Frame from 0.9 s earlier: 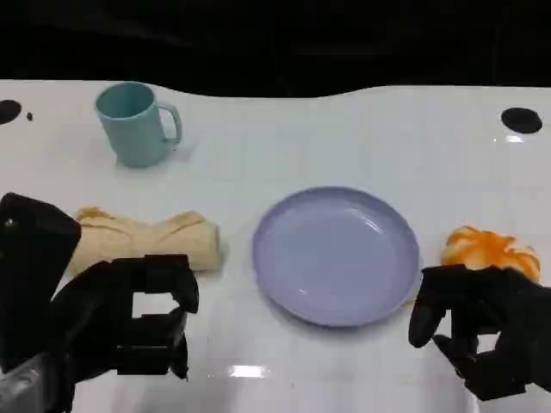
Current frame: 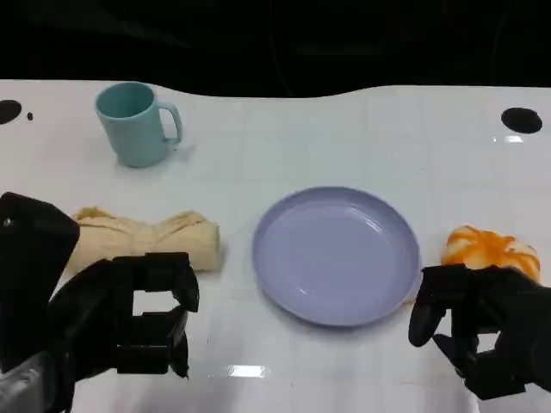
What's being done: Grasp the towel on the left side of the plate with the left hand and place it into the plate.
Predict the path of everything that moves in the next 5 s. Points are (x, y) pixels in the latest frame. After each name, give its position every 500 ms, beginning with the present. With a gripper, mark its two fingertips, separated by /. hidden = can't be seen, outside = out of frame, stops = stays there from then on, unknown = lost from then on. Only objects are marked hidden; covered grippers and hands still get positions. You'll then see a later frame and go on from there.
rolled beige towel: (143, 244) (143, 244) (143, 244) (143, 244) (143, 244) (139, 245) (129, 250) (159, 239) (249, 223) (321, 214) (322, 233)
left gripper: (186, 377)/(195, 311) (189, 362)/(202, 298) (200, 306)/(217, 233) (166, 280)/(196, 184) (152, 274)/(186, 194) (147, 271)/(178, 214) (146, 269)/(171, 222) (167, 261)/(196, 208) (251, 253)/(283, 192) (317, 247)/(352, 181) (311, 253)/(352, 188)
right gripper: (434, 336)/(416, 345) (433, 333)/(414, 343) (428, 332)/(409, 342) (426, 333)/(408, 342) (424, 335)/(405, 345) (422, 338)/(402, 347) (422, 340)/(402, 350) (419, 340)/(400, 349) (429, 339)/(410, 349) (436, 338)/(417, 349) (435, 339)/(416, 349)

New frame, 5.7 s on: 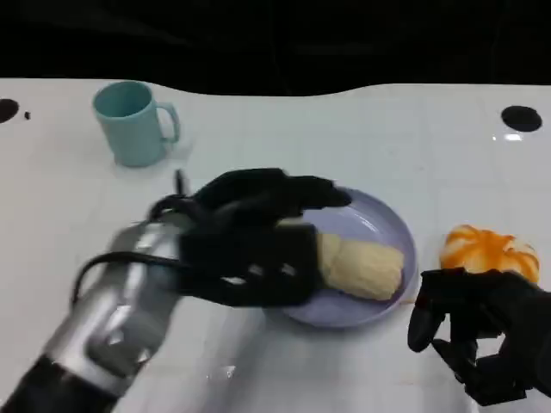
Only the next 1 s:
left gripper: (303, 261)/(351, 200) (251, 318)/(287, 260) (209, 364)/(235, 308)

